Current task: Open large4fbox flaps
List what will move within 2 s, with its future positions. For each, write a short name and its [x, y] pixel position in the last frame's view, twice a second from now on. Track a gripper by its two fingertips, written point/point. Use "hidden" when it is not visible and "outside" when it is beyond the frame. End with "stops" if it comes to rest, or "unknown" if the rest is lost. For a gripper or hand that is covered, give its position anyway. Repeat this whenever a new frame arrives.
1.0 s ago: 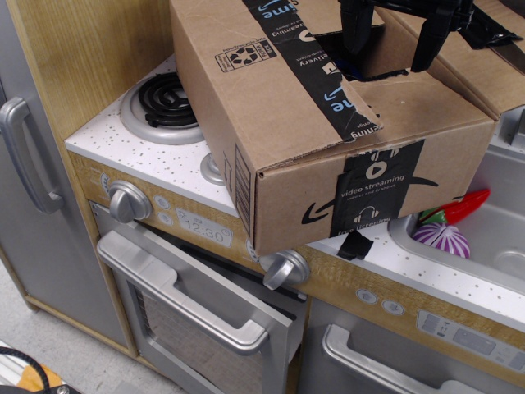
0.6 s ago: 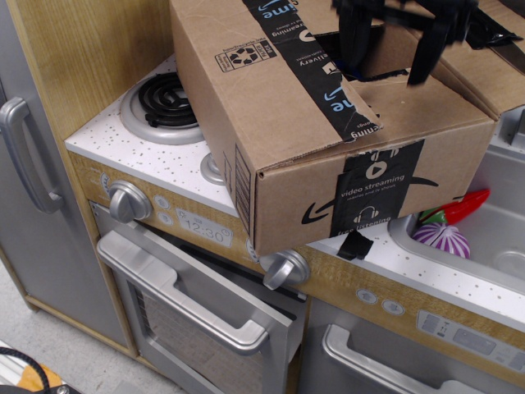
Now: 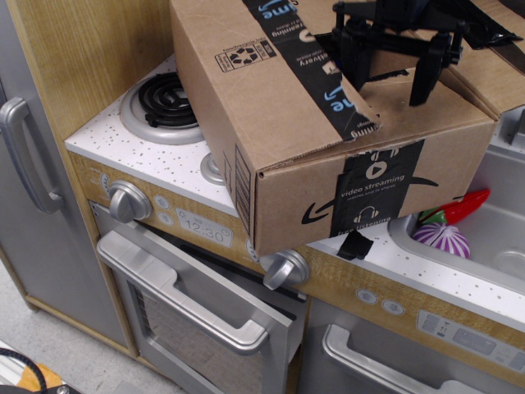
large cardboard flap with Prime tape: [270, 66] [270, 65] [269, 61] [255, 51] [215, 49]
black robot gripper: [354, 91]/[417, 105] [356, 101]/[413, 119] [350, 91]/[404, 116] [309, 59]/[353, 99] [231, 13]/[270, 57]

